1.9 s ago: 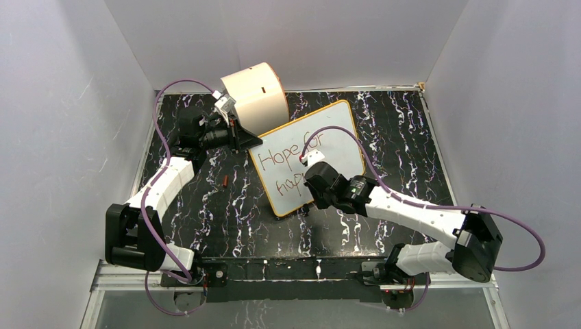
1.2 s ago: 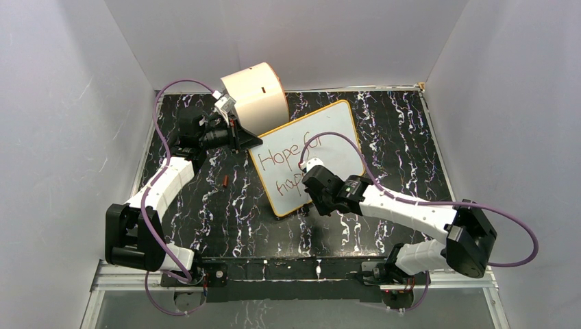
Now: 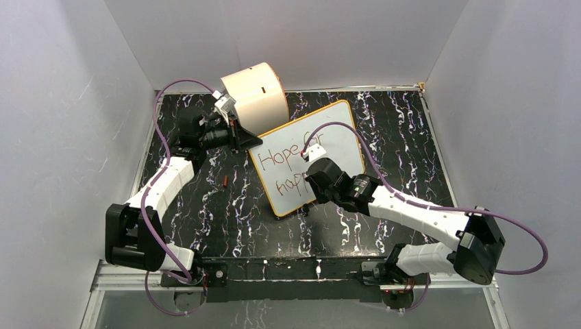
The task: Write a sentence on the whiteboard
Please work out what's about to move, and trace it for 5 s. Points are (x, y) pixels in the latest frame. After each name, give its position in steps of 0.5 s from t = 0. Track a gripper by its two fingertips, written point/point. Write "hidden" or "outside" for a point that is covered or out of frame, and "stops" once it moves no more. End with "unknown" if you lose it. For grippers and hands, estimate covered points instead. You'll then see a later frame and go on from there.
robot's left gripper: (262, 141)/(262, 141) (262, 141)/(262, 141) (262, 141)/(262, 141) (262, 141)/(262, 141) (256, 139)/(262, 142) (231, 131)/(250, 132) (250, 155)/(261, 150) (284, 166)/(297, 159) (303, 163)/(306, 161) (304, 164)/(305, 163) (302, 158)/(302, 157)
robot's right gripper: (316, 189)/(318, 188) (319, 188)/(321, 187) (319, 194)/(321, 193) (316, 199)/(318, 198) (318, 191)/(320, 190) (314, 181)/(317, 180) (305, 177)/(307, 176) (303, 174)/(304, 173) (305, 175)/(306, 174) (307, 177)/(309, 176) (307, 173)/(311, 171)

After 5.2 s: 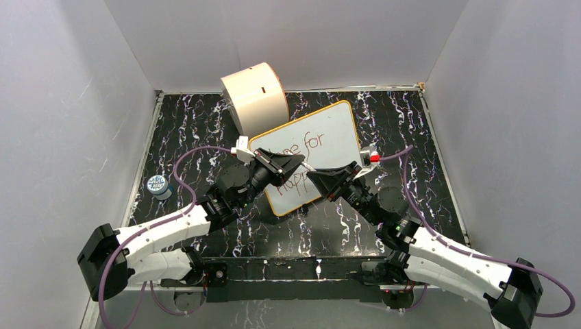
white marker pen: (317, 174) (319, 174) (320, 172) (320, 173) (323, 175) (327, 178) (331, 180) (332, 181) (329, 178) stops
robot's left gripper: (303, 156)/(303, 155) (304, 157)/(304, 156) (305, 157)/(305, 156) (305, 160)/(305, 159) (305, 161)/(305, 160) (287, 156)/(295, 152) (255, 128)/(275, 130) (259, 124)/(276, 128) (278, 131)/(288, 137) (285, 137)/(288, 140) (286, 141)/(287, 141)
robot's right gripper: (308, 171)/(311, 169) (308, 168)/(311, 166) (308, 166)/(311, 164) (307, 167)/(310, 165) (309, 169)/(310, 168) (320, 170)/(322, 169) (333, 182)/(335, 180) (333, 180)/(335, 179) (329, 176)/(331, 174) (326, 178)/(328, 177) (326, 180)/(328, 179)

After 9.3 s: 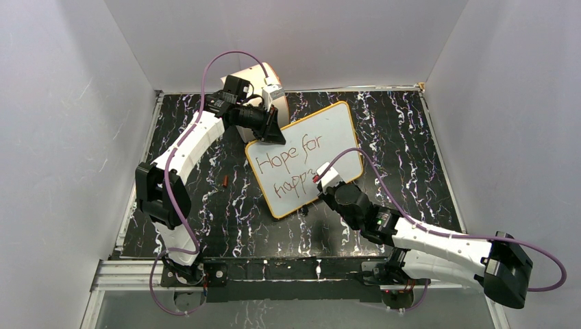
white marker pen: (322, 185) (322, 185) (322, 186) (321, 189) (320, 193) (320, 191) (326, 184) (334, 178) (335, 177) stops
robot's right gripper: (324, 184)/(327, 182) (324, 178)/(327, 177) (324, 183)/(326, 181) (325, 192)/(327, 190) (324, 197)/(326, 195) (321, 193)/(323, 191) (325, 184)/(328, 182) (336, 179)/(338, 178) stops

